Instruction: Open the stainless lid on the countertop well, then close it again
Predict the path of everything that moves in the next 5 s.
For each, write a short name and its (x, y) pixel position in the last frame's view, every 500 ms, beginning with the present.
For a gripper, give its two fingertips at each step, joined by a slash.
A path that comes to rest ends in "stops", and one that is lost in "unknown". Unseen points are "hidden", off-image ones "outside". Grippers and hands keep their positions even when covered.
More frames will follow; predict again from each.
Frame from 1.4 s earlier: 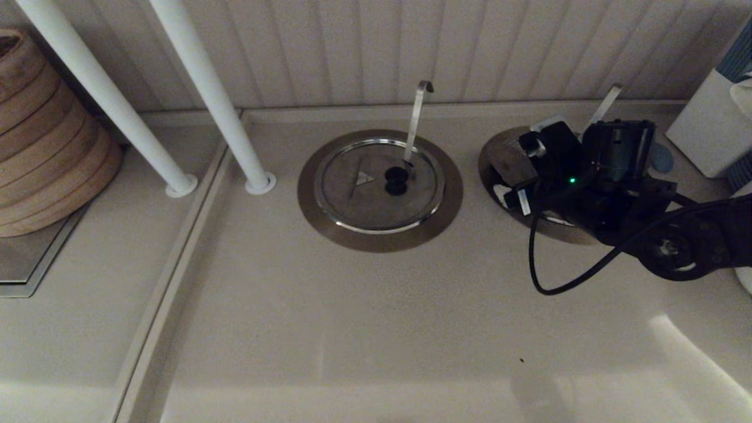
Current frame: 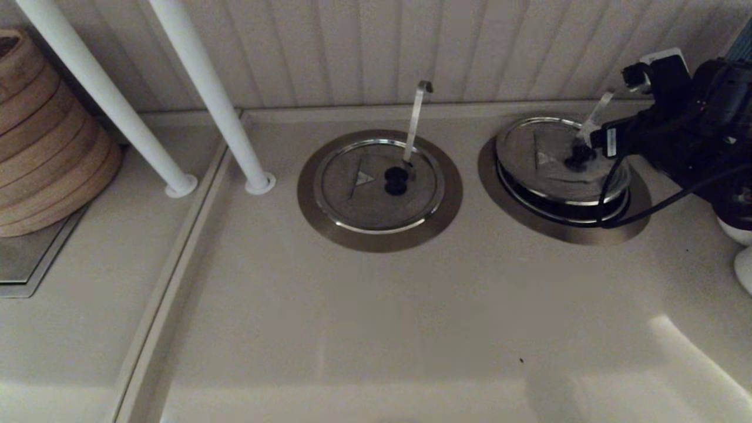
stainless lid with black knob: (563, 161) (562, 161) (562, 162) (561, 162) (560, 164) (560, 166) (563, 175) stops
robot's right gripper: (588, 126)/(660, 108) (586, 127)/(657, 110) (559, 151)/(619, 139) (551, 154)/(607, 149) (548, 155)/(601, 152) (543, 169)/(595, 164) (547, 181)/(601, 175) (547, 188)/(601, 183) (533, 183)/(583, 182) (541, 174)/(593, 174) (565, 132)/(623, 136)

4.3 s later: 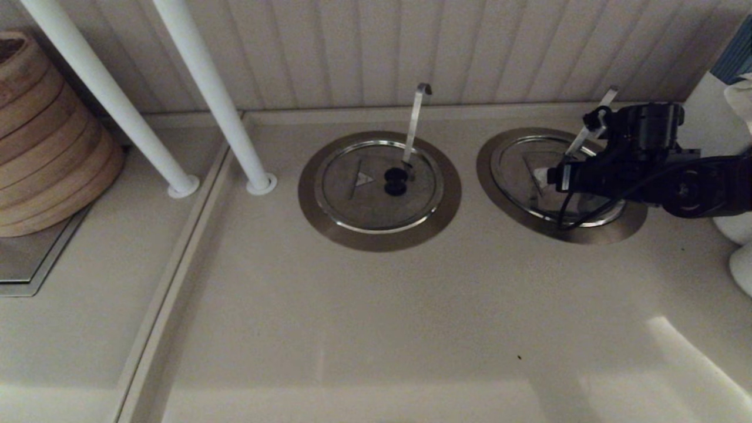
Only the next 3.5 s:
robot's right gripper: (536, 180)/(586, 179) (555, 149)/(611, 151) (588, 104)/(652, 109) (684, 72)/(722, 75) outside outside outside outside

